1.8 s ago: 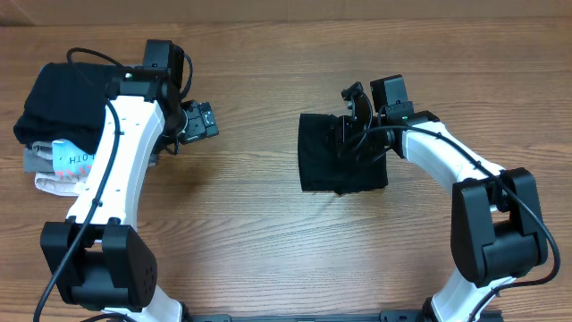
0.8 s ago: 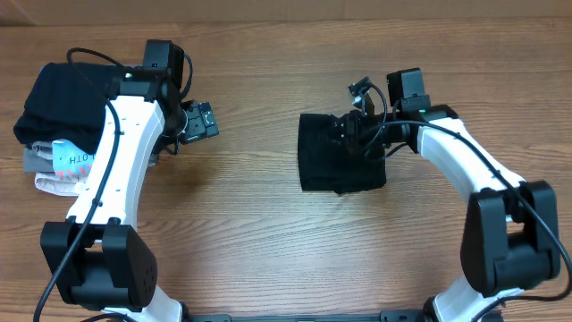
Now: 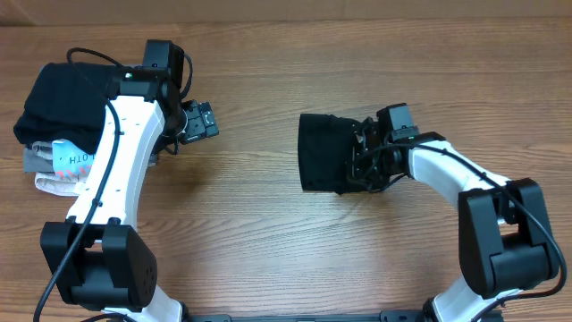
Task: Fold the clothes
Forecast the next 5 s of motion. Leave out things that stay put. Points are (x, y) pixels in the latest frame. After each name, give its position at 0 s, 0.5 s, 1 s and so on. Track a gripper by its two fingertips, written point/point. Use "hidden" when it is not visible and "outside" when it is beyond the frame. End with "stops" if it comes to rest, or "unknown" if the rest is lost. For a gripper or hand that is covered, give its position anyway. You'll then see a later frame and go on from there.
folded black garment: (342, 153) (342, 153) (342, 153) (342, 153) (342, 153) (342, 153) (333, 149) (285, 109) (191, 49) (144, 60) (96, 70)
robot's left gripper: (164, 147)/(208, 132) (165, 144)/(208, 129) (195, 124)/(235, 108) (291, 147)/(329, 143) (294, 158)/(332, 153) (310, 160)/(324, 158) (304, 158)/(305, 158) (284, 100)/(286, 100) (165, 42)/(166, 41) (62, 41)/(63, 40) (63, 39)/(63, 37)
robot's right gripper: (337, 174)/(337, 174) (396, 111)/(433, 124) (455, 117)/(496, 141) stops

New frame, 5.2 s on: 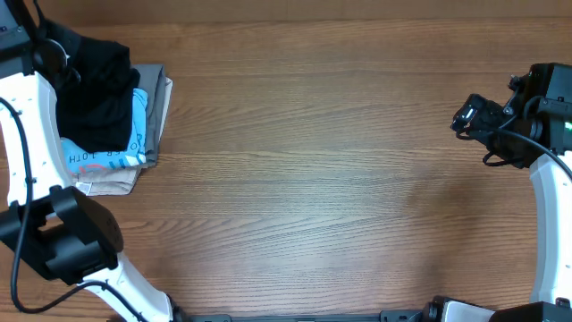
folded black garment: (89, 77) (87, 86) (84, 91) stops
robot's left gripper: (70, 54)/(71, 52) (66, 99)/(70, 89) (50, 138)/(64, 100) (55, 92)/(55, 92) (70, 118)/(70, 118) (63, 67)/(65, 66) (129, 63)/(173, 41) stops
robot's right gripper: (455, 118)/(497, 142) (455, 118)/(497, 142) (455, 118)/(497, 142) (455, 118)/(497, 142) (455, 118)/(497, 142) (455, 118)/(497, 142) (455, 118)/(497, 142) (455, 118)/(497, 142) (451, 110)/(497, 131) (505, 168)/(570, 157) (454, 211)/(508, 201)

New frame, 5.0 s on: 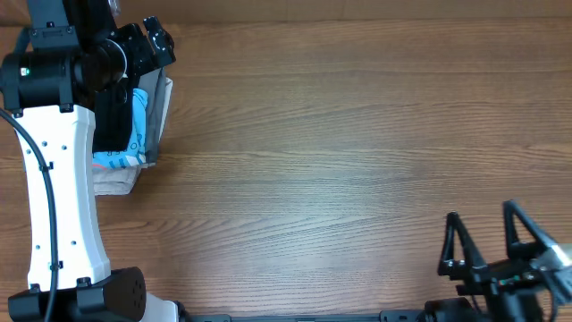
robot's left gripper: (125, 64)/(170, 41) (125, 64)/(170, 41) (125, 64)/(170, 41) (125, 64)/(170, 41) (125, 64)/(170, 41) (125, 64)/(170, 41) (125, 64)/(170, 41) (118, 64)/(166, 42) (34, 143)/(111, 136) (90, 220)/(154, 214) (135, 195)/(184, 192)
robot's right gripper: (454, 211)/(508, 201) (432, 184)/(483, 169) (413, 180)/(458, 168) (398, 184)/(439, 177) (394, 187)/(437, 179) stops

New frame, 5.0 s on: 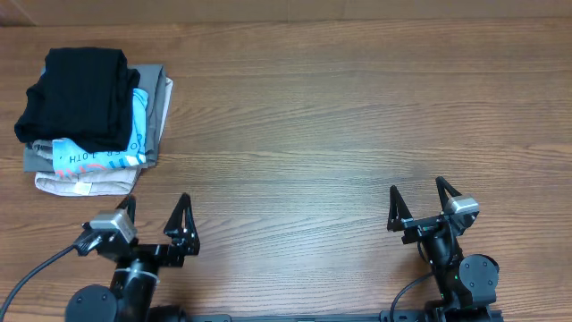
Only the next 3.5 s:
robot's left gripper: (135, 195)/(184, 192) (142, 180)/(189, 180) (140, 183)/(185, 178) (147, 186)/(193, 182) (156, 188)/(203, 190) stops

